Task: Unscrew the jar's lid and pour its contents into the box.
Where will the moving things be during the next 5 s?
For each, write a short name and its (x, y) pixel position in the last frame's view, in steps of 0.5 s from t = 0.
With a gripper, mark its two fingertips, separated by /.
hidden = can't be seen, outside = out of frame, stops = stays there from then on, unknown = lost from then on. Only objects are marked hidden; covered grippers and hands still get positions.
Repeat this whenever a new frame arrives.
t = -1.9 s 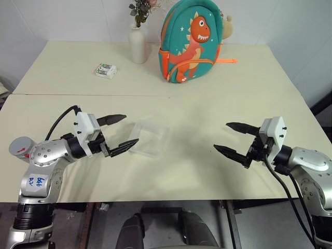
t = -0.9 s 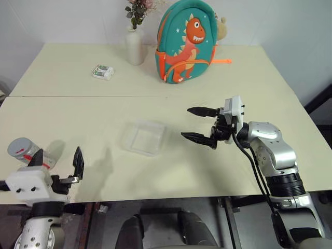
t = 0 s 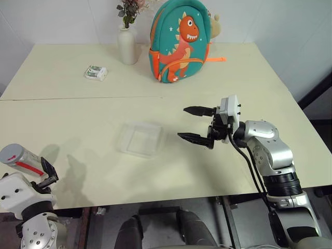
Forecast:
silver jar with red stripe: (29, 161) (31, 156) (33, 151) (48, 132) (128, 125) (158, 127) (162, 125) (164, 122) (164, 123) (170, 130) (172, 132)
gray jar lid: (12, 155) (16, 149) (20, 144) (37, 123) (124, 114) (157, 114) (162, 112) (163, 108) (165, 108) (171, 115) (174, 118)
clear plastic box: (140, 140) (141, 139) (142, 139) (143, 139) (144, 139) (149, 141) stops
left gripper: (7, 173)/(41, 157) (11, 163)/(41, 150) (15, 153)/(41, 143) (33, 129)/(56, 122) (125, 116)/(137, 126) (160, 116)/(166, 129) (165, 113)/(171, 128) (166, 110)/(172, 126) (167, 110)/(172, 126) (175, 116)/(179, 135) (178, 118)/(182, 137)
right gripper: (183, 109)/(177, 134) (185, 109)/(178, 133) (187, 109)/(179, 132) (190, 108)/(181, 132) (191, 100)/(180, 124) (172, 94)/(158, 118) (162, 95)/(148, 119) (163, 94)/(149, 116) (162, 97)/(152, 115) (162, 107)/(163, 127) (164, 109)/(170, 132)

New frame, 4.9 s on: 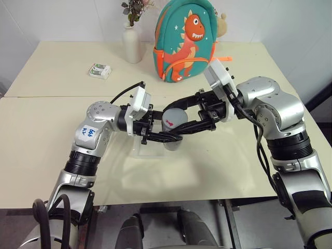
silver jar with red stripe: (173, 133) (169, 128) (168, 126) (167, 124) (164, 125) stops
gray jar lid: (175, 119) (169, 113) (168, 111) (167, 108) (163, 110) (161, 110) (161, 110) stops
left gripper: (179, 119)/(183, 138) (174, 114)/(178, 133) (172, 112)/(177, 130) (170, 110)/(176, 128) (167, 111)/(174, 127) (165, 112)/(172, 127) (165, 112)/(172, 127) (164, 109)/(171, 124) (164, 109)/(172, 124) (165, 110)/(172, 125) (167, 110)/(173, 126)
right gripper: (162, 110)/(169, 132) (170, 102)/(173, 134) (161, 95)/(159, 124) (156, 90)/(148, 116) (186, 86)/(177, 109) (178, 83)/(172, 109) (158, 91)/(151, 116) (158, 90)/(151, 115) (157, 91)/(151, 115) (156, 92)/(150, 116) (154, 92)/(147, 116)

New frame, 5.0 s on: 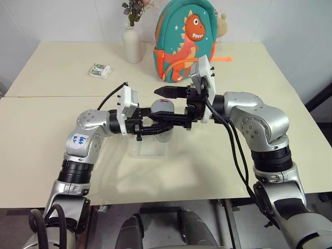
silver jar with red stripe: (163, 124) (163, 123) (163, 125) (163, 125) (163, 125) (163, 125) (161, 124) (153, 118) (149, 116) (135, 111) (113, 105)
gray jar lid: (162, 108) (162, 107) (162, 109) (162, 109) (162, 109) (162, 109) (177, 95) (203, 117) (204, 133) (205, 140) (206, 140)
left gripper: (167, 110)/(173, 126) (167, 110)/(173, 126) (167, 112)/(173, 127) (167, 112)/(173, 128) (167, 112)/(173, 128) (167, 112)/(174, 128) (164, 111)/(171, 127) (155, 106)/(163, 122) (150, 104)/(160, 119) (137, 100)/(147, 113) (114, 94)/(125, 106)
right gripper: (154, 92)/(147, 116) (162, 91)/(156, 115) (177, 86)/(170, 107) (169, 85)/(163, 107) (156, 92)/(152, 115) (154, 98)/(150, 116) (169, 86)/(164, 100) (199, 108)/(192, 119) (208, 118)/(196, 130) (210, 113)/(201, 133) (203, 102)/(200, 133)

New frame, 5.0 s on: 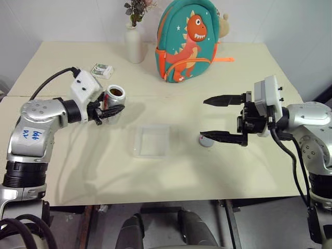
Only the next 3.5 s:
silver jar with red stripe: (113, 105) (122, 106) (142, 93) (150, 95) (137, 92) (100, 91) (80, 102) (77, 108)
small brown pill: hidden hidden hidden (149, 148) (145, 150) (142, 151) stops
left gripper: (114, 94)/(125, 106) (122, 100)/(135, 112) (147, 91)/(156, 96) (156, 95)/(164, 98) (142, 85)/(147, 98) (95, 84)/(108, 90) (70, 99)/(90, 97) (63, 109)/(94, 108)
right gripper: (203, 102)/(200, 133) (199, 101)/(194, 129) (198, 98)/(191, 124) (198, 94)/(188, 119) (197, 93)/(188, 117) (194, 99)/(186, 125) (192, 103)/(184, 129) (192, 104)/(184, 130)

